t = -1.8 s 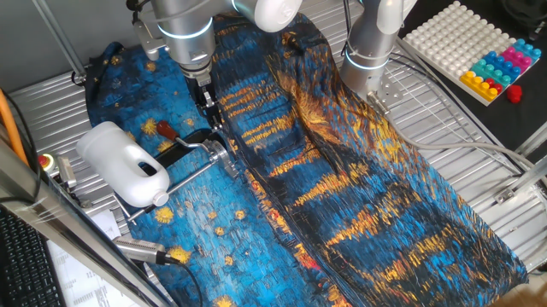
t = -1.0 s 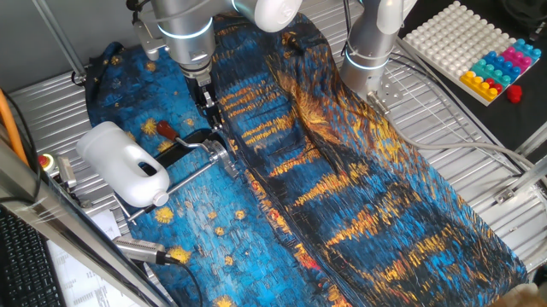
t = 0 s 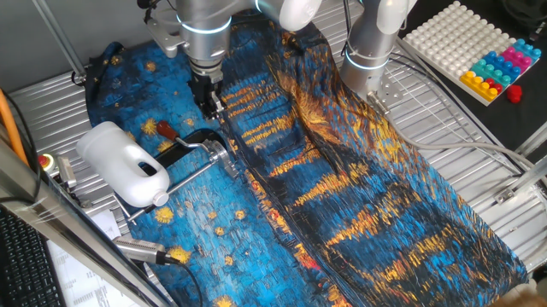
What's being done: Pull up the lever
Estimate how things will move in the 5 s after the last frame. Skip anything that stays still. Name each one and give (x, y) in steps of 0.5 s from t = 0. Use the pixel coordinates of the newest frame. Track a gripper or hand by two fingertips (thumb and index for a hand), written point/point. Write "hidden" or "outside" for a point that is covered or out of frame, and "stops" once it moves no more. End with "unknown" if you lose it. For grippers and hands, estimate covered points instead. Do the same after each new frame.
gripper: (211, 123)/(204, 114) (208, 119)/(208, 119) (208, 119)/(208, 119) (208, 119)/(208, 119) (208, 119)/(208, 119) (208, 118)/(208, 118) (205, 113)/(205, 113) (199, 106)/(199, 106) (194, 107)/(194, 107) stops

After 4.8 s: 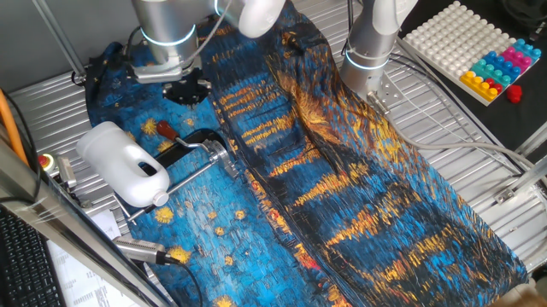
white studded baseplate: (471, 52) (471, 52) (471, 52) (471, 52) (471, 52) (471, 52) (471, 52) (473, 50) (476, 52) (484, 57) (488, 59)
red toy block: (514, 94) (514, 94) (514, 94) (519, 93) (542, 90) hidden hidden hidden hidden hidden hidden
light blue toy block: (527, 50) (527, 50) (527, 50) (527, 50) (527, 50) (527, 50) (527, 52) (526, 63) (525, 72) (538, 71) (542, 69)
magenta toy block: (516, 59) (516, 59) (516, 59) (516, 59) (516, 59) (516, 59) (515, 60) (510, 68) (508, 73) (521, 77) (526, 76)
blue toy block: (503, 66) (503, 66) (503, 66) (503, 66) (503, 66) (503, 66) (501, 66) (492, 70) (488, 72) (503, 78) (509, 78)
teal toy block: (491, 73) (491, 73) (491, 73) (491, 73) (491, 73) (491, 73) (488, 73) (478, 73) (472, 73) (487, 81) (493, 83)
red toy block: (494, 85) (494, 85) (494, 85) (494, 85) (494, 85) (494, 85) (491, 85) (473, 84) (466, 82) (483, 92) (490, 94)
yellow toy block: (479, 86) (479, 86) (479, 86) (479, 86) (479, 86) (479, 86) (475, 85) (459, 79) (452, 75) (469, 87) (475, 90)
hand on the right: outside outside outside (534, 103)/(522, 95) (544, 97)/(537, 90) outside (536, 92)/(532, 66) outside (533, 97)/(529, 76) (545, 96)/(538, 85) outside
gripper: (192, 107)/(192, 107) (191, 108)/(191, 108) (190, 107)/(190, 107) (179, 102)/(179, 102) (168, 102)/(168, 102) (165, 102)/(165, 102) (160, 99)/(160, 99) (155, 102)/(155, 102) (152, 108)/(152, 108) (152, 116)/(152, 116) (152, 122)/(152, 122)

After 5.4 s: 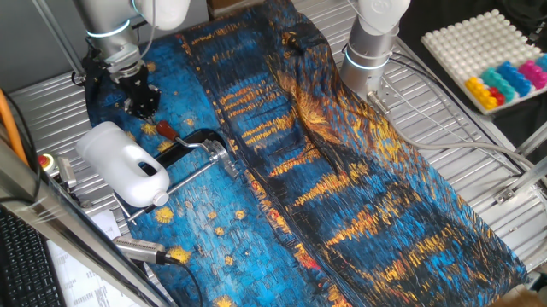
light blue toy block: (545, 64) (545, 66) (545, 68) (544, 67) (545, 70) (545, 78) hidden hidden hidden hidden hidden
teal toy block: (499, 84) (504, 88) (508, 92) stops
red toy block: (497, 96) (502, 100) (507, 104) stops
yellow toy block: (481, 93) (487, 98) (492, 102) stops
hand on the left: outside outside outside outside outside outside (134, 223)/(128, 212) (144, 221)/(134, 210) stops

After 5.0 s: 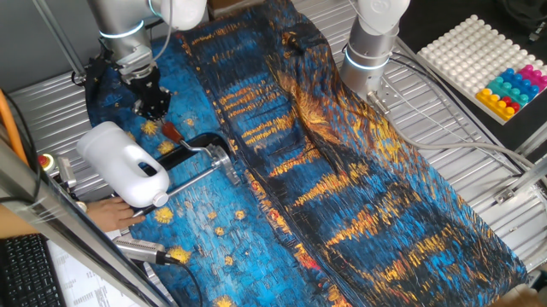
magenta toy block: (533, 77) (533, 77) (533, 77) (534, 76) (535, 75) (537, 77) (540, 84) (542, 91) (540, 91) (543, 90) (545, 91)
yellow toy block: (495, 103) (495, 103) (495, 103) (493, 103) (491, 103) (490, 102) (494, 102) (495, 101) (488, 98) stops
gripper: (162, 127)/(162, 127) (163, 127)/(163, 127) (163, 124)/(163, 124) (159, 122)/(159, 122) (164, 127)/(164, 127) (166, 126)/(166, 126) (165, 124)/(165, 124) (159, 113)/(159, 113) (169, 118)/(164, 121) (174, 129)/(163, 135) (178, 127)/(167, 134)

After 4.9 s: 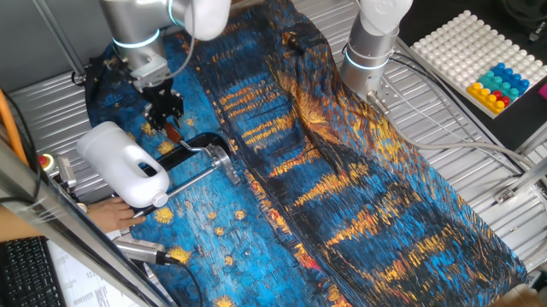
blue toy block: (510, 78) (512, 78) (516, 76) (529, 73) (538, 86) (540, 96) (540, 94) stops
teal toy block: (499, 85) (501, 86) (504, 87) (505, 88) (505, 88) (505, 88) (505, 88) (506, 88) (507, 88) (507, 88) (517, 92)
red toy block: (501, 98) (503, 99) (507, 100) (508, 101) (508, 101) (508, 101) (508, 101) (508, 101) (510, 101) stops
yellow toy block: (485, 97) (488, 99) (491, 100) (492, 101) (492, 101) (492, 101) (492, 101) (494, 101) stops
hand on the right: outside (526, 111)/(522, 94) (531, 107)/(526, 86) outside outside outside (523, 124)/(516, 104) (523, 121)/(520, 100) (523, 119)/(521, 98) (524, 117)/(521, 98) outside
gripper: (178, 127)/(167, 134) (178, 129)/(167, 136) (179, 132)/(168, 140) (181, 136)/(170, 143) (181, 137)/(173, 143) (180, 135)/(172, 141) (180, 132)/(172, 138) (180, 130)/(172, 135) (180, 126)/(171, 132) (180, 125)/(171, 131) (185, 114)/(166, 126)

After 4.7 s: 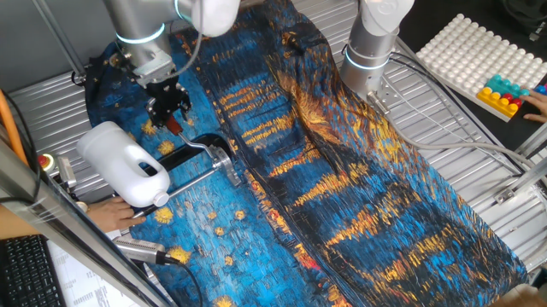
teal toy block: (508, 88) (523, 95) (538, 102) (537, 103) (536, 105) (536, 105) (536, 105) (537, 104) (538, 102) (539, 101) (542, 101)
hand on the right: (524, 117)/(521, 97) outside outside outside outside outside outside outside outside (510, 114)/(504, 101) (517, 112)/(511, 101)
gripper: (182, 122)/(170, 130) (186, 108)/(165, 121) (168, 95)/(161, 100) (157, 97)/(157, 97) (158, 103)/(158, 103) (157, 114)/(157, 114) (162, 120)/(162, 120) stops

